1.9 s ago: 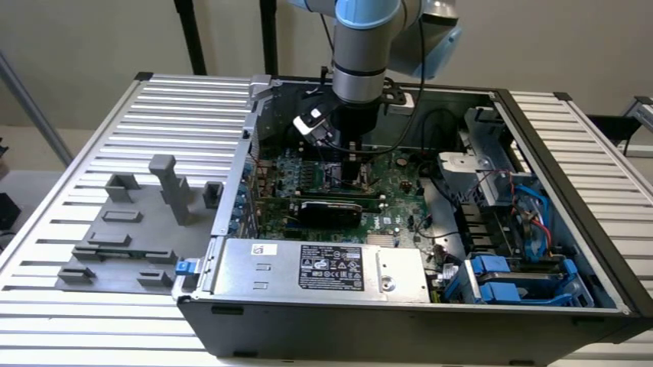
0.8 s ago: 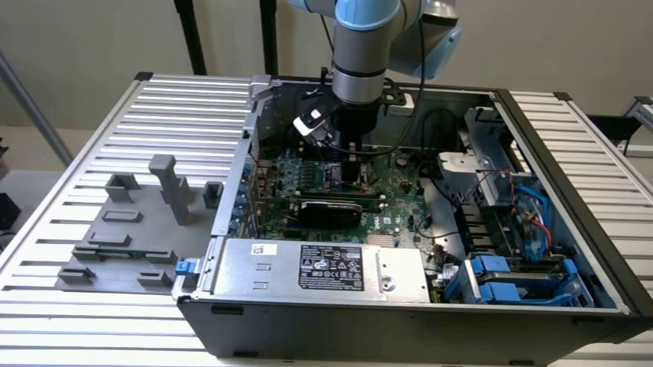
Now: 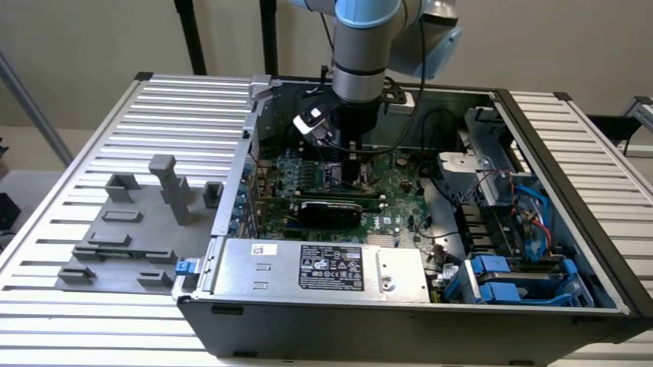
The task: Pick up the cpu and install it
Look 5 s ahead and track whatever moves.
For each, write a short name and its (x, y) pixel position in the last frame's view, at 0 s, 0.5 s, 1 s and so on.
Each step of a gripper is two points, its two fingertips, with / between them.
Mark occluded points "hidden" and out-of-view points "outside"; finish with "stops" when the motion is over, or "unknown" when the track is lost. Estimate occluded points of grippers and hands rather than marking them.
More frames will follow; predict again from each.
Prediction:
gripper: (347, 187)/(346, 167) (347, 183)/(346, 164) (347, 177)/(347, 165) (347, 173)/(347, 169) (347, 171)/(347, 171) (347, 171)/(347, 171) (347, 171)/(347, 171) (348, 171)/(348, 171) (358, 170)/(358, 170) (370, 164)/(370, 164) (381, 157)/(381, 156)

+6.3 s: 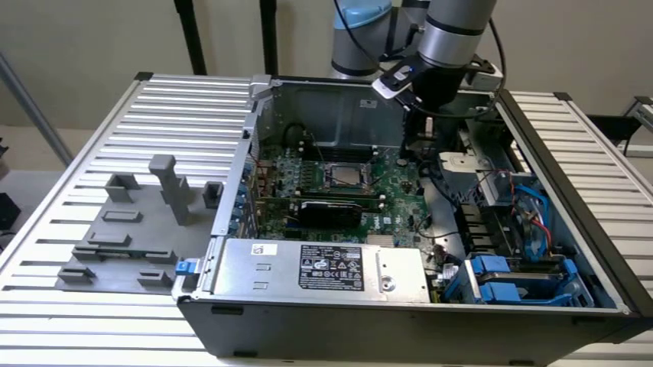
metal CPU retention frame: (371, 165) (371, 165) (369, 166) (363, 168) (357, 171) (352, 173) (346, 175) stops
gripper: (406, 158)/(406, 157) (405, 162)/(405, 162) (398, 163)/(398, 163) (389, 163)/(389, 163) (379, 163)/(379, 162) (367, 162)/(367, 162) (355, 162)/(355, 162) (341, 162)/(341, 162) (329, 164)/(329, 164) (328, 168)/(328, 168) (328, 171)/(328, 171)

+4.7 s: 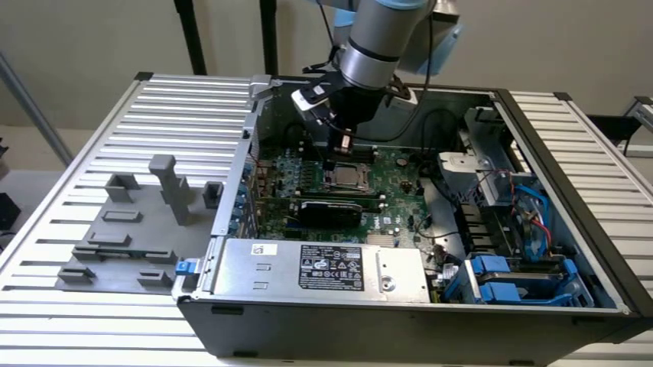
gripper: (328, 169)/(328, 169) (327, 173)/(327, 173) (327, 175)/(327, 175) (326, 177)/(326, 177) (326, 178)/(326, 178) (325, 178)/(325, 178) (325, 175)/(325, 175) (319, 173)/(319, 173) (310, 172)/(310, 172) stops

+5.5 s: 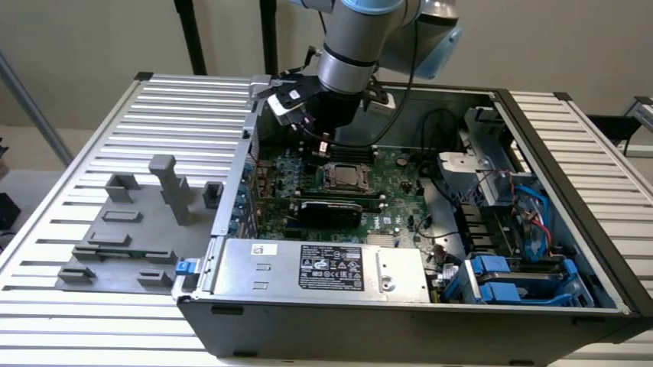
gripper: (310, 172)/(310, 172) (310, 173)/(310, 173) (307, 173)/(307, 172) (303, 171)/(303, 171) (302, 169)/(302, 169) (302, 167)/(302, 167) (302, 166)/(302, 166) (303, 165)/(303, 164) (303, 162)/(303, 162) (302, 158)/(302, 158) (302, 155)/(302, 154)

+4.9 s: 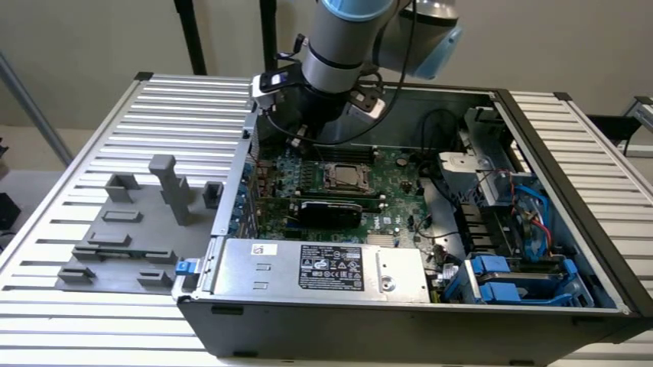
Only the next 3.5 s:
gripper: (302, 155)/(302, 155) (302, 152)/(302, 152) (302, 149)/(302, 148) (303, 145)/(303, 145) (304, 143)/(304, 143) (305, 141)/(305, 141) (306, 138)/(306, 138) (323, 136)/(324, 136)

